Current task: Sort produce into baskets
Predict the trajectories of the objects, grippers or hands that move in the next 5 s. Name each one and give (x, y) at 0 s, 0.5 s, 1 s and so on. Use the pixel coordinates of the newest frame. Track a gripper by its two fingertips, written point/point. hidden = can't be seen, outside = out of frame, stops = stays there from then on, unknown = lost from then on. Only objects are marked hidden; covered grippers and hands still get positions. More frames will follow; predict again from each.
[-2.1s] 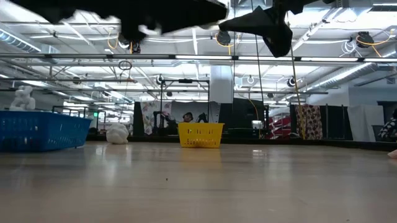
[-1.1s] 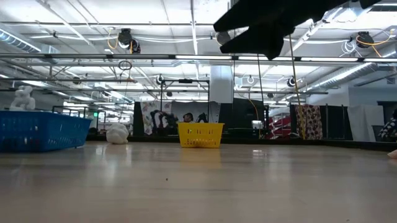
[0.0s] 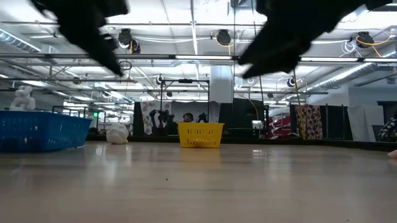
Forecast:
tan toy onion: (395, 154) (395, 154) (395, 154) (395, 154) (379, 129) (342, 68) (312, 18) (312, 17) (306, 18) (287, 25) (267, 32)
robot's left gripper: (121, 77)/(112, 69) (185, 41)/(179, 31) (186, 68)/(178, 59) (189, 64)/(182, 54) (189, 61)/(182, 50) (199, 27)/(185, 17) outside (291, 1)/outside (289, 7)/(289, 4) (289, 8)/(289, 7) (272, 17)/(270, 16)
robot's right gripper: (238, 62)/(241, 76) (347, 111)/(353, 113) outside outside outside (340, 88)/(334, 104) (313, 9)/(302, 42) (315, 10)/(302, 42) (312, 9)/(299, 41) (311, 10)/(298, 43) (323, 22)/(296, 67)

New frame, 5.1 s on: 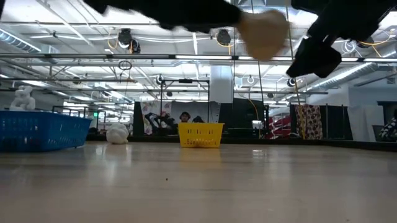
robot's left gripper: (247, 17)/(244, 16) (0, 17)/outside outside outside outside (106, 74)/(100, 76) (117, 104)/(124, 102) (129, 114)/(137, 113) (118, 130)/(127, 130) (118, 139)/(127, 140) (115, 141)/(124, 142)
robot's right gripper: (311, 36)/(290, 73) (290, 37)/(272, 67) (288, 34)/(269, 65) (288, 33)/(270, 65) (288, 34)/(270, 65) (276, 74)/(268, 98) (277, 65)/(265, 92) (288, 62)/(271, 92) (303, 72)/(281, 99) stops

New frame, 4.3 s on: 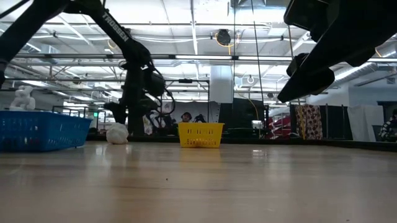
white garlic bulb: (117, 134) (115, 134) (113, 134) (113, 133) (114, 117) (89, 76) (14, 36) hidden hidden hidden hidden
robot's left gripper: (119, 134)/(128, 134) (117, 142)/(126, 142) (117, 141)/(122, 142) (120, 142)/(123, 142) (124, 126)/(126, 126) (112, 88)/(114, 86) (20, 41)/(20, 37) outside outside outside outside
robot's right gripper: (303, 72)/(280, 99) (302, 71)/(280, 99) (302, 71)/(280, 99) (302, 71)/(280, 99) (302, 71)/(280, 99) (302, 72)/(280, 99) (300, 68)/(278, 96) (298, 66)/(277, 95) (298, 66)/(277, 95) (298, 66)/(277, 95) (291, 49)/(270, 84)

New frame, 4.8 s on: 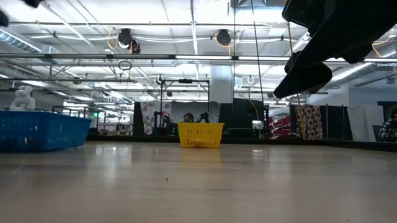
robot's left gripper: outside (92, 23)/(80, 15) (198, 22)/(197, 17) (175, 20)/(175, 15) (131, 39)/(130, 32) (112, 55)/(111, 48) (107, 65)/(106, 57) (106, 67)/(105, 60) (106, 70)/(106, 65) stops
robot's right gripper: (298, 65)/(277, 94) (258, 21)/(248, 58) outside/(217, 7) (241, 11)/(241, 15) (267, 39)/(267, 39) (284, 71)/(284, 71) (290, 85)/(290, 85) (302, 93)/(302, 93) (303, 81)/(303, 81) stops

